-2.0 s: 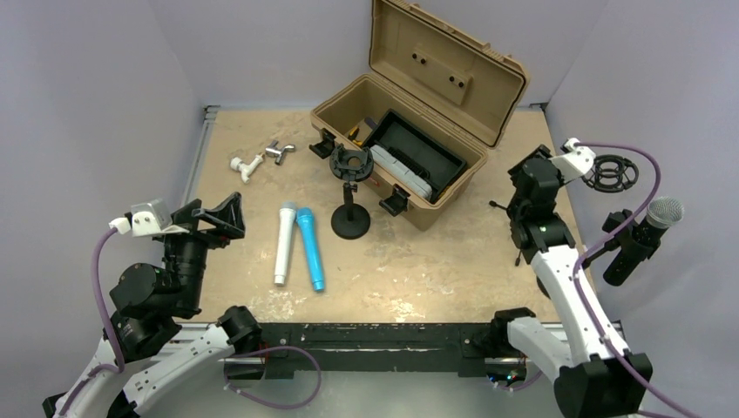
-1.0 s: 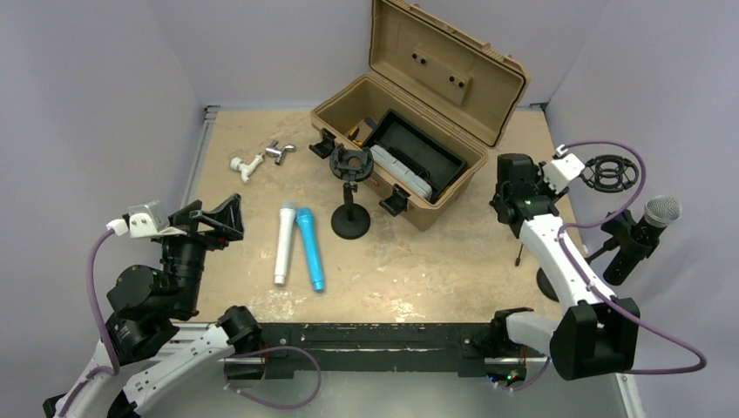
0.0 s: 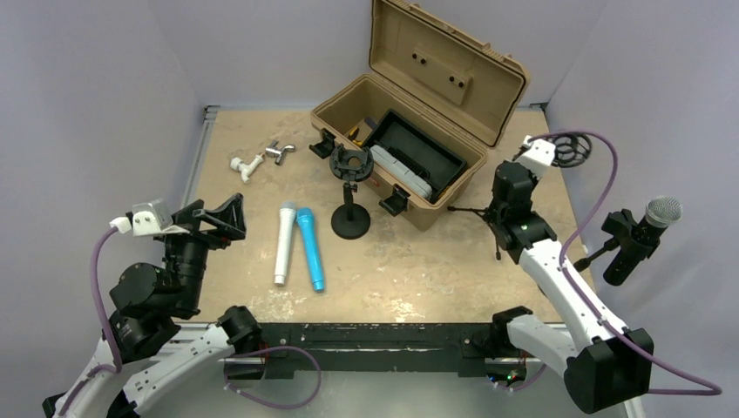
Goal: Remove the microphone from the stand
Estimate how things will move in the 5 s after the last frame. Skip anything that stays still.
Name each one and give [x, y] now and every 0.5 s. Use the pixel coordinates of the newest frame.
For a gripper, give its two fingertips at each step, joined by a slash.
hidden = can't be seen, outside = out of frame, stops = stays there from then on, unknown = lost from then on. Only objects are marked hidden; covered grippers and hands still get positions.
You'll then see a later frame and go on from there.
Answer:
black tripod stand with shock mount: [523, 191] [496, 194] [461, 202] [424, 221] [395, 227] [396, 220] stops
robot's left gripper: [203, 198]/[240, 193] [206, 197]/[243, 192] [206, 197]/[243, 192] [207, 196]/[244, 190] [205, 196]/[243, 190] [208, 195]/[246, 189] [211, 194]/[250, 190] [300, 205]/[333, 217] [357, 251]/[375, 252] [371, 241]/[390, 247] [372, 228]/[389, 234]
robot's right gripper: [517, 172]/[519, 173] [498, 169]/[500, 170] [460, 185]/[462, 185] [411, 210]/[413, 209] [385, 224]/[386, 222] [381, 217]/[382, 215] [377, 220]/[389, 208] [373, 226]/[394, 208] [384, 219]/[405, 203] [405, 219]/[425, 203] [403, 221]/[424, 205]

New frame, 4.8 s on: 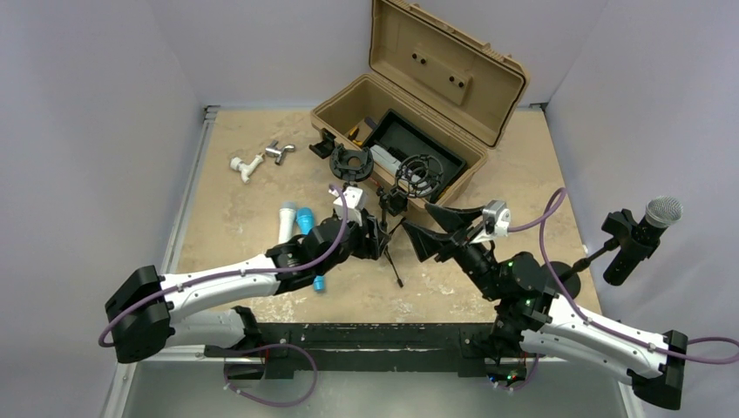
robot's left gripper: [370, 229]/[389, 235] [375, 230]/[388, 235] [378, 234]/[384, 236] [376, 233]/[381, 233] [385, 239]/[389, 239] [387, 241]/[390, 239] [390, 243]/[391, 239] [377, 250]/[382, 238] [372, 242]/[389, 245] [370, 242]/[389, 251] [378, 237]/[391, 243]
robot's right gripper: [403, 221]/[423, 205] [404, 220]/[424, 205] [403, 220]/[424, 205] [401, 221]/[421, 206] [397, 220]/[417, 207] [388, 220]/[403, 213] [388, 220]/[403, 213] [387, 220]/[403, 214] [396, 216]/[412, 210] [408, 210]/[425, 205] [410, 210]/[426, 205]

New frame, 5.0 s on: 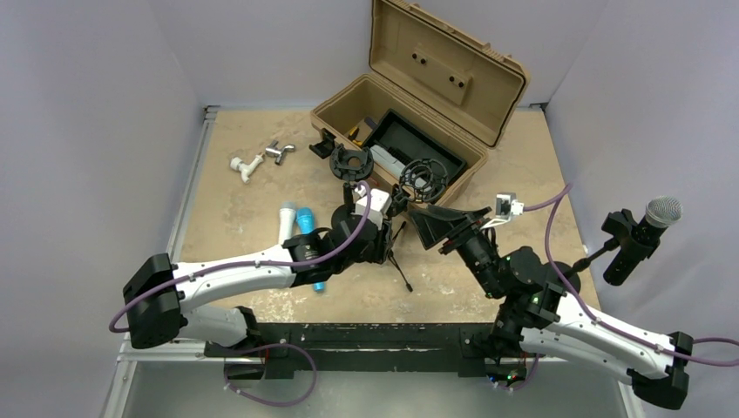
robot's left gripper: [378, 236]/[391, 242] [382, 236]/[388, 239] [370, 236]/[375, 236] [372, 236]/[375, 233] [374, 236]/[375, 233] [357, 241]/[365, 234] [349, 222]/[363, 225] [304, 176]/[327, 189] [281, 189]/[306, 204] [275, 194]/[299, 211] [281, 197]/[304, 215]
robot's right gripper: [410, 210]/[427, 205] [413, 209]/[430, 205] [413, 209]/[430, 205] [412, 209]/[430, 205] [410, 210]/[428, 206] [401, 200]/[425, 195] [407, 197]/[435, 193] [416, 196]/[450, 204] [491, 149]/[522, 172] [504, 199]/[523, 227] [546, 209]/[559, 245]

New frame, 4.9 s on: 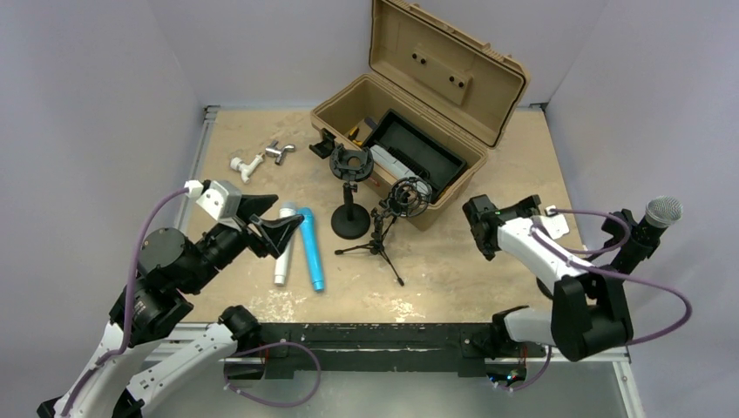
black microphone with silver mesh head: [642, 240] [642, 240] [642, 240] [642, 240] [642, 236] [642, 231] [641, 226] [572, 202] [514, 181] [501, 178] [500, 179]
round-base microphone stand with clip: [583, 259] [583, 259] [583, 259] [583, 259] [582, 254] [582, 250] [581, 246] [519, 229] [468, 216] [461, 215] [461, 216]
robot's left gripper: [279, 196]/[303, 214] [286, 199]/[309, 217] [287, 199]/[309, 218] [287, 199]/[309, 218] [288, 200]/[310, 219] [287, 200]/[310, 218] [288, 200]/[310, 218] [287, 199]/[309, 217] [288, 195]/[312, 211] [292, 193]/[316, 207] [293, 191]/[317, 204]
robot's right gripper: [540, 211]/[553, 245] [577, 218]/[586, 257] [576, 221]/[586, 259] [583, 224]/[594, 261] [588, 225]/[599, 261] [593, 230]/[601, 258] [597, 243]/[598, 245] [557, 222]/[558, 224] [472, 210]/[474, 211] [441, 210]/[475, 227] [419, 213]/[448, 230]

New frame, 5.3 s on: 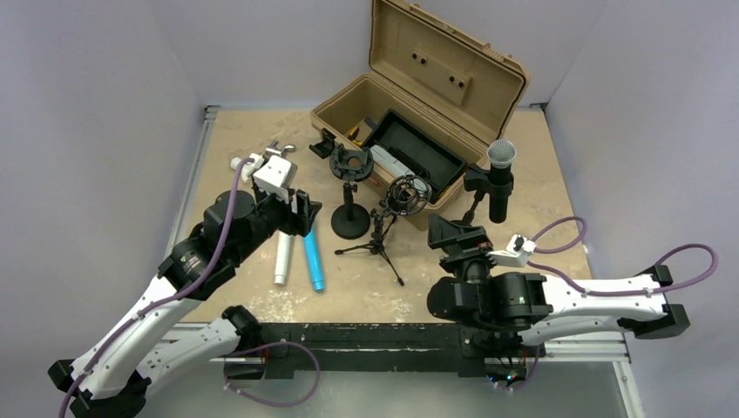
black microphone with silver mesh head: [500, 179] [500, 179] [501, 173] [502, 141] [489, 121] [482, 114] [481, 116] [480, 123] [480, 130] [475, 141] [467, 156]
round-base microphone stand with clip: [461, 216] [461, 216] [462, 212] [469, 193] [472, 183] [476, 179] [474, 179] [468, 186] [461, 192] [451, 203] [438, 219]
robot's left gripper: [296, 191]/[320, 203] [294, 190]/[318, 201] [289, 189]/[313, 200] [284, 189]/[308, 199] [289, 190]/[313, 200] [297, 192]/[319, 204] [298, 194]/[320, 206] [299, 194]/[321, 206] [303, 196]/[325, 209] [350, 202]/[366, 218] [421, 199]/[439, 220]
robot's right gripper: [431, 213]/[449, 232] [413, 185]/[431, 210] [411, 111]/[401, 144] [384, 58]/[370, 76] [372, 106]/[402, 116] [487, 103]/[528, 118] [461, 88]/[503, 90] [466, 94]/[501, 93] [479, 100]/[494, 99] [485, 120]/[502, 119] [456, 140]/[473, 138]

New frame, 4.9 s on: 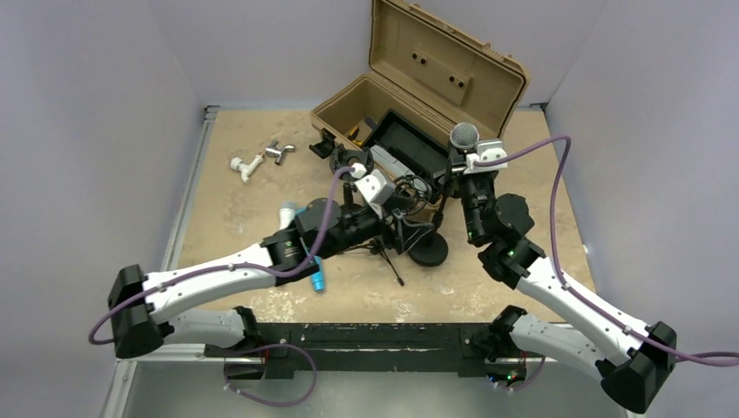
black microphone with silver mesh head: [466, 156] [473, 157] [478, 158] [483, 161] [485, 163] [485, 163] [501, 154] [505, 144] [493, 148] [482, 158] [481, 161]
round-base microphone stand with clip: [438, 219] [439, 219] [443, 219] [448, 221] [452, 223] [452, 225] [458, 228] [455, 231] [460, 230] [466, 228] [467, 227]
robot's left gripper: [414, 202]/[432, 223] [435, 182]/[458, 202] [451, 174]/[467, 187] [458, 175]/[474, 189] [459, 178]/[475, 193] [462, 182]/[469, 188] [462, 187]/[472, 197] [459, 187]/[469, 202] [462, 190]/[473, 204] stops
robot's right gripper: [455, 140]/[472, 137] [463, 140]/[481, 139] [467, 141]/[485, 140] [478, 143]/[495, 143] [476, 146]/[494, 146] [476, 146]/[493, 146] [495, 137]/[514, 138] [513, 114]/[533, 115] [477, 127]/[497, 121] [468, 142]/[487, 134] [469, 144]/[487, 136]

